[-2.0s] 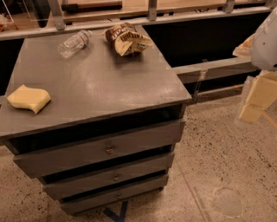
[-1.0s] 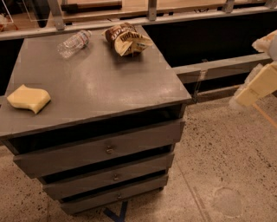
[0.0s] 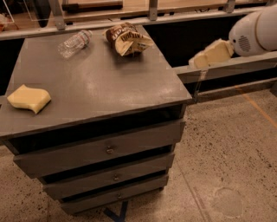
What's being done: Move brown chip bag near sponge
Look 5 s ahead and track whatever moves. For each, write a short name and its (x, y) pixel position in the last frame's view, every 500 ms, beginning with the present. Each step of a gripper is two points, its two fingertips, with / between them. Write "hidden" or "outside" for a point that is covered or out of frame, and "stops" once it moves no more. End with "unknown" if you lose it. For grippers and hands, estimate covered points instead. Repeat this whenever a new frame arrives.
robot gripper: (193, 66)/(191, 62) (182, 49)/(180, 44) (178, 49)/(175, 45) (167, 58)/(203, 10) (157, 62)/(189, 10) (144, 63)/(171, 13) (131, 65)/(152, 17) (126, 60)/(149, 14) (124, 56)/(148, 13) (128, 56)/(150, 16) (129, 53)/(148, 19)

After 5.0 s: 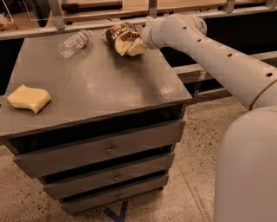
brown chip bag: (127, 39) (126, 38) (126, 37) (127, 37) (128, 42) (125, 50) (111, 60) (97, 67) (90, 73) (83, 79) (79, 83)
robot gripper: (129, 53)/(148, 19) (130, 46)/(142, 22) (131, 38)/(137, 26) (132, 33)/(134, 29) (134, 36)/(135, 32) (130, 43)/(132, 38) (118, 53)/(120, 49) (106, 61)/(108, 56) (100, 68)/(101, 63) (93, 75)/(94, 70) (86, 85)/(90, 73)

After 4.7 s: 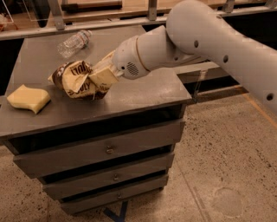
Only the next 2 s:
brown chip bag: (80, 81) (78, 85) (77, 88) (77, 91) (77, 91)
robot gripper: (90, 77)/(92, 72) (83, 89)/(89, 74) (81, 99)/(100, 64) (85, 100)/(118, 50) (100, 87)/(137, 40)

